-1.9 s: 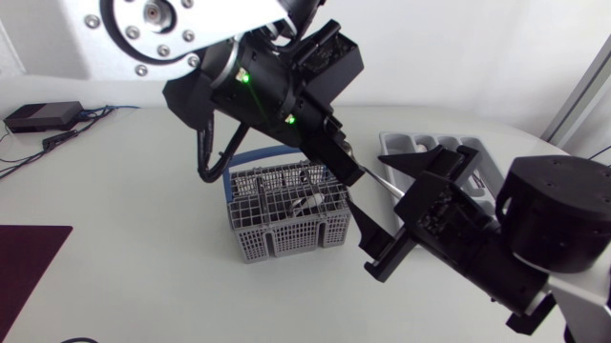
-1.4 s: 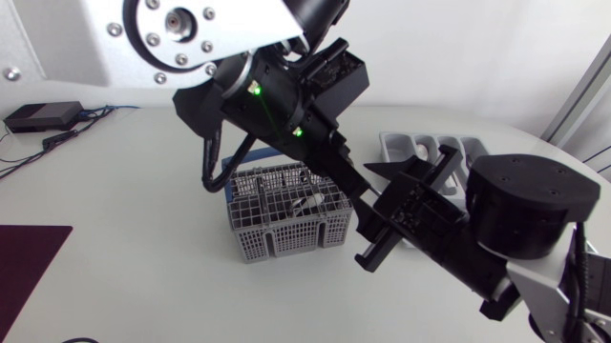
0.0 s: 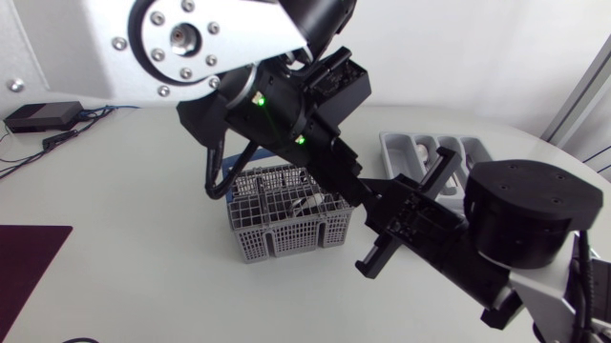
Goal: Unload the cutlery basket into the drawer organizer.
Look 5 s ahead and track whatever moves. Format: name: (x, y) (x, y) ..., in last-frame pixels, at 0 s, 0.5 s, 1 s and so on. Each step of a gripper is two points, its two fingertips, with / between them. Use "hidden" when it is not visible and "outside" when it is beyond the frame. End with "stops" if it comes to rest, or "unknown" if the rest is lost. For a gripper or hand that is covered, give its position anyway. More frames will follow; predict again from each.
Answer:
small metal spoon: hidden (390, 218) (445, 229) (473, 222) (474, 237) (473, 235) (473, 235) (473, 235) (473, 235) (473, 235) hidden
metal spoon: (309, 185) (309, 185) (309, 185) hidden hidden hidden hidden hidden hidden (323, 175) (331, 165)
robot's left gripper: (330, 164)/(350, 186) (275, 80)/(317, 107) (269, 118)/(304, 151) (282, 162)/(309, 202) (286, 182)/(307, 225) (280, 188)/(301, 230) (281, 194)/(297, 224) (291, 200)/(295, 207) (290, 166)/(293, 172) (311, 149)/(316, 154) (331, 149)/(337, 152)
robot's right gripper: (354, 183)/(354, 183) (379, 217)/(379, 217) (431, 229)/(431, 229) (465, 225)/(465, 225) (468, 238)/(468, 228) (457, 221)/(468, 191) (426, 236)/(441, 197) (419, 240)/(434, 200) (403, 241)/(420, 198) (369, 230)/(397, 183) (355, 200)/(379, 169)

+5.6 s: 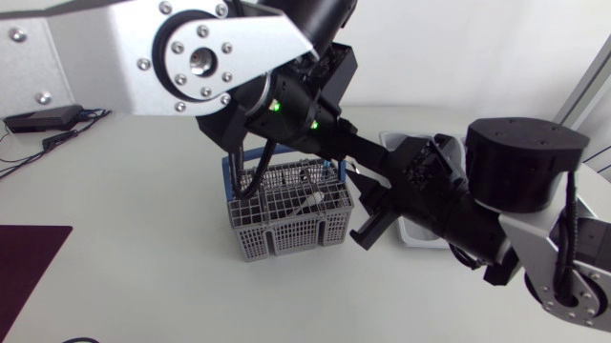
metal spoon: (342, 152) (345, 219) (348, 287) (349, 340) hidden hidden hidden hidden (355, 293) (369, 205) (415, 171)
robot's left gripper: (341, 154)/(347, 157) (341, 154)/(347, 157) (336, 145)/(358, 154) (306, 133)/(340, 153) (324, 249)/(309, 303) (356, 329)/outside outside outside (349, 320)/(348, 324) (375, 211)/(377, 214) (424, 177)/(428, 179)
robot's right gripper: (345, 172)/(356, 161) (348, 169)/(352, 165) (348, 168)/(351, 165) (377, 200)/(380, 196) (405, 258)/(418, 230) (433, 263)/(453, 228) (434, 263)/(453, 229) (434, 263)/(453, 229) (434, 264)/(454, 230) (432, 249)/(453, 220) (407, 206)/(424, 187)

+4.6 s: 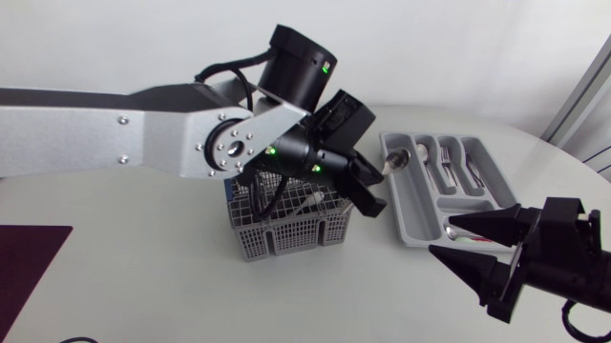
metal spoon: (372, 183) (426, 168) (426, 162) (426, 156) (427, 151) (430, 171) (446, 197) (472, 212) (487, 222) (481, 228) (478, 231)
robot's left gripper: (379, 189)/(382, 192) (429, 174)/(433, 176) (433, 151)/(437, 153) (431, 157)/(435, 159) (427, 156)/(435, 159) (404, 129)/(449, 146) (323, 109)/(364, 133) (265, 154)/(288, 191) (260, 161)/(275, 205) (263, 160)/(279, 213) (256, 200)/(272, 242)
robot's right gripper: (426, 249)/(448, 220) (408, 192)/(423, 179) (407, 177)/(413, 172) (406, 169)/(408, 167) (407, 167)/(407, 167) (402, 187)/(402, 187) (432, 216)/(432, 216) (472, 227)/(472, 227) (488, 234)/(488, 234) (485, 233)/(490, 210) (456, 226)/(472, 192)

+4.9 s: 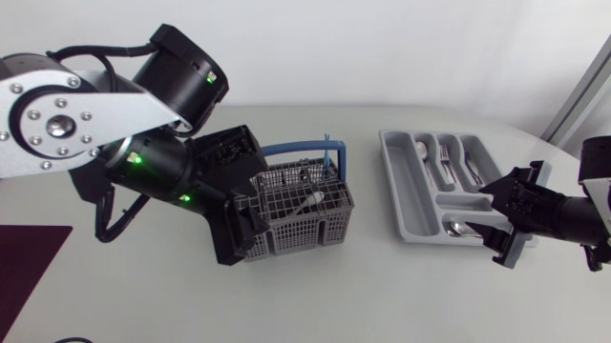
robot's left gripper: (253, 201)/(268, 248) (254, 198)/(279, 231) (255, 202)/(286, 227) (264, 208)/(283, 217) (269, 208)/(279, 212) (270, 212)/(276, 215) (255, 214)/(260, 217) (243, 201)/(249, 205) (240, 199)/(246, 203) (235, 201)/(240, 205) (235, 200)/(240, 204)
robot's right gripper: (464, 226)/(478, 193) (435, 229)/(452, 194) (432, 232)/(448, 196) (430, 239)/(446, 203) (416, 239)/(434, 203) (361, 210)/(381, 181) (328, 194)/(344, 176) (327, 195)/(340, 182) (331, 197)/(343, 185) (335, 192)/(338, 189) (338, 193)/(346, 187)

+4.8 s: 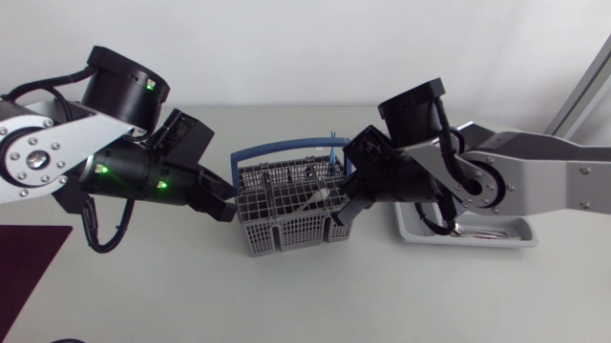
gray cutlery basket with blue handle: (295, 201) (295, 201) (295, 201) (295, 202) (295, 206) (299, 212) (304, 217) (309, 223) stops
white plastic spoon: (310, 202) (310, 202) (310, 202) (310, 203) (310, 209) (314, 215) (319, 220) (324, 225) stops
robot's left gripper: (235, 200)/(240, 204) (232, 199)/(237, 203) (231, 197)/(236, 201) (230, 196)/(236, 200) (224, 194)/(230, 198) (233, 199)/(239, 203) (257, 197)/(263, 201) (281, 181)/(286, 184) (312, 207)/(323, 229) (315, 204)/(326, 236) (318, 231)/(322, 247)
robot's right gripper: (340, 188)/(342, 187) (338, 199)/(349, 190) (335, 197)/(346, 189) (337, 196)/(338, 195) (338, 201)/(338, 201) (343, 202)/(343, 202) (358, 204)/(358, 204) (365, 216)/(365, 216) stops

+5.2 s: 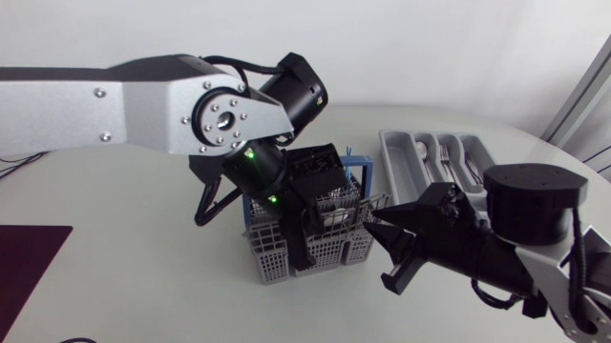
gray cutlery basket with blue handle: (308, 223) (304, 226) (305, 227) (326, 220) (353, 212) stops
white plastic spoon: (324, 225) (320, 230) (320, 232) (324, 230) hidden (358, 217) (358, 216) (356, 211) hidden hidden hidden
robot's left gripper: (320, 241)/(321, 248) (307, 256)/(308, 264) (305, 265)/(306, 272) (337, 257)/(338, 264) (361, 249)/(362, 256) (363, 249)/(365, 256) (363, 249)/(365, 256) (363, 249)/(365, 256) (362, 250)/(364, 256) (362, 250)/(364, 256) (357, 248)/(361, 273)
robot's right gripper: (363, 224)/(374, 213) (396, 207)/(429, 178) (370, 192)/(397, 184) (357, 204)/(382, 202) (367, 205)/(391, 205) (366, 210)/(385, 211) (368, 208)/(378, 208) (366, 202)/(369, 202) (379, 200)/(382, 200) (395, 196)/(408, 194) (394, 217)/(410, 211)

